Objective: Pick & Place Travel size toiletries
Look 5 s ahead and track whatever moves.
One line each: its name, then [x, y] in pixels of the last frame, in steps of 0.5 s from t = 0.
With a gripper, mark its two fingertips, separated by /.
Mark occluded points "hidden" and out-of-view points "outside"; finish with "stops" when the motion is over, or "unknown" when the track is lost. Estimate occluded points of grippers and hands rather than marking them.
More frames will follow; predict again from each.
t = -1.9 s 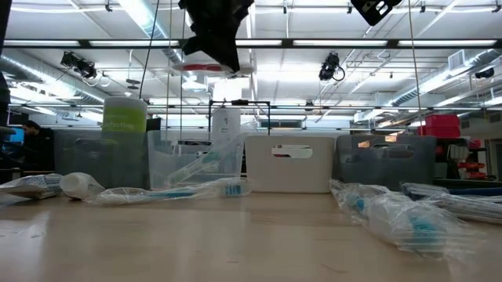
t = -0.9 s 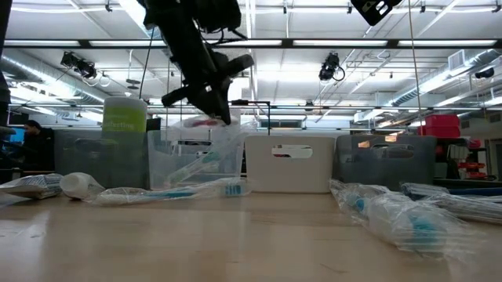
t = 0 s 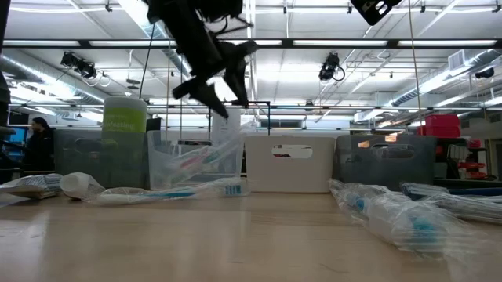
robot's left gripper: [228, 114]/[248, 105] [251, 60]/[261, 52] [244, 27]/[246, 24] [221, 34]/[221, 34] [196, 41]/[196, 40] [192, 31]/[192, 29] outside [212, 13]/outside [181, 48]/[160, 20] [177, 49]/[159, 26] [179, 28]/[166, 8]
robot's right gripper: outside outside outside outside outside outside outside outside outside [381, 18]/[368, 26] [368, 35]/[332, 52]

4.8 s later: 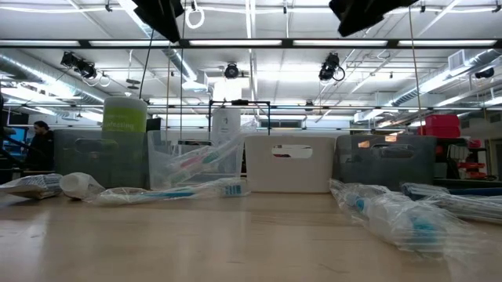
wrapped blue toothbrush: [397, 219] [397, 219] [397, 219] [398, 219] [387, 219] [352, 189] [306, 141] [295, 49] [296, 2] hidden hidden
robot's left gripper: [176, 40]/[160, 18] [177, 5]/outside outside outside outside outside outside outside outside outside outside
robot's right gripper: [370, 18]/[342, 36] [377, 83]/[336, 95] [390, 157]/[340, 161] [388, 196]/[340, 194] [378, 208]/[347, 205] [368, 207]/[359, 206] [355, 159]/[347, 159] [320, 48]/[315, 50] outside outside outside

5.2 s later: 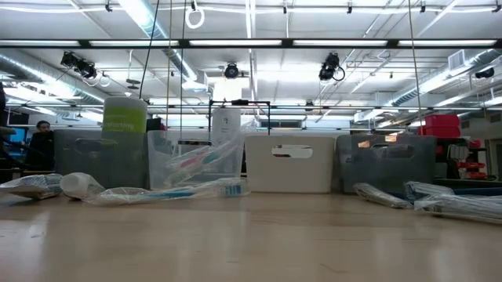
wrapped blue toothbrush: hidden hidden hidden hidden hidden hidden hidden [197, 4] [210, 33] [214, 85] [215, 121]
robot's left gripper: outside outside outside outside outside outside outside outside [229, 20]/[230, 18] [238, 93]/[239, 92] [225, 120]/[228, 119]

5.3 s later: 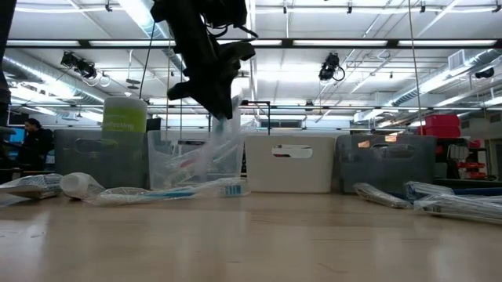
wrapped blue toothbrush: [218, 136] [213, 157] stops
robot's left gripper: [223, 121]/[229, 118] [211, 117]/[229, 106] [217, 56]/[224, 47] outside outside outside outside stops
robot's right gripper: outside outside outside outside outside [395, 15]/[393, 17] [456, 56]/[454, 58] outside/[479, 114] outside/[481, 166] outside/[489, 198] outside/[495, 206]

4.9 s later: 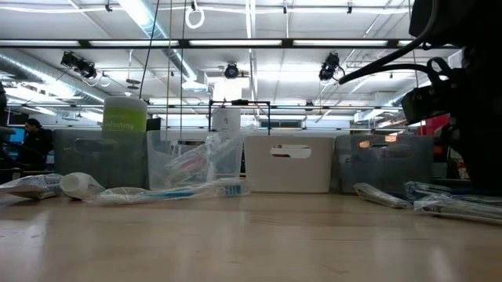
dark blue razor: [477, 193] [480, 193] [477, 163] [421, 71] [372, 25] [337, 11] [304, 20] [306, 60] [296, 79] [296, 84] [296, 96]
robot's right gripper: outside/[493, 207] outside outside [442, 81]/[438, 86] [375, 17]/[372, 24] [328, 18]/[327, 23] [300, 26]/[301, 31] [304, 64]/[306, 67] [295, 84]/[297, 87] [295, 89]/[297, 92] [296, 103]/[298, 105]

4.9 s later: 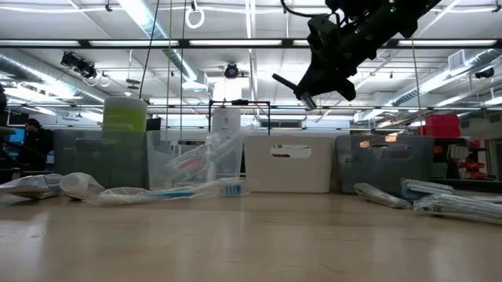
dark blue razor: [296, 89] [293, 108] [290, 109] [290, 109] [290, 109] [290, 109] hidden hidden hidden hidden hidden
robot's right gripper: [296, 95]/[298, 98] [290, 114]/[292, 116] [290, 113]/[292, 116] [290, 113]/[292, 116] [290, 113]/[292, 116] [290, 113]/[292, 116] [289, 113]/[293, 117] [282, 94]/[294, 111] [308, 33]/[305, 51] [390, 73]/[358, 84] [414, 134]/[371, 133]

